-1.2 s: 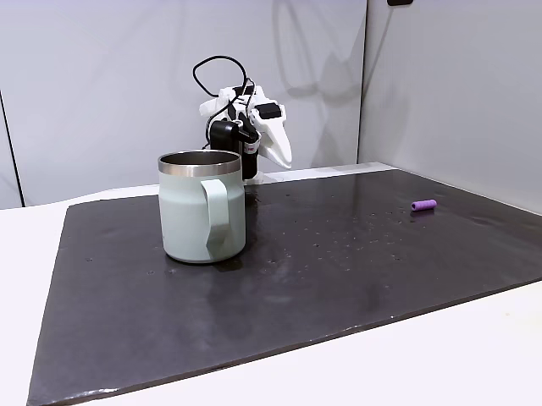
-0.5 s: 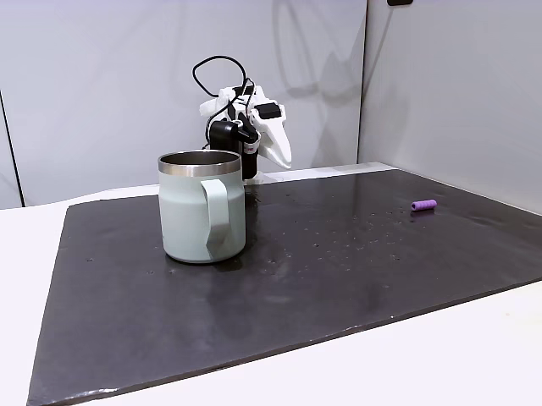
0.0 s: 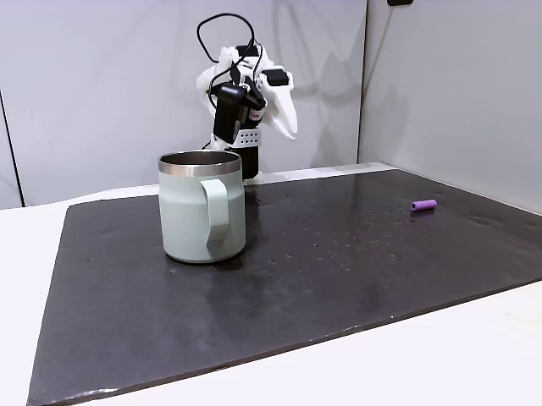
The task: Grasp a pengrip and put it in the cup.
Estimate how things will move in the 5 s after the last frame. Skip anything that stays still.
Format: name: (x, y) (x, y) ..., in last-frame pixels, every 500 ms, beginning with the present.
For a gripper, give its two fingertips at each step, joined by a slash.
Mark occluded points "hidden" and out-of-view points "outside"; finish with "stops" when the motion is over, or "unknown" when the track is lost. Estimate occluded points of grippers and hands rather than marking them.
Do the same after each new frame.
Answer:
purple pen grip: (423, 205) (423, 205) (423, 205) (423, 205) (423, 205) (422, 204) (421, 189) (425, 133) (356, 115) (256, 102) (206, 98)
white robot gripper: (295, 133)/(293, 139) (341, 106)/(335, 112) (422, 132)/(393, 144) (444, 177)/(416, 179) (441, 197)/(420, 195) (431, 209)/(419, 204) (425, 191)/(418, 189) (429, 133)/(421, 132) (360, 116)/(353, 115) (258, 104)/(256, 102) (207, 100)/(207, 98)

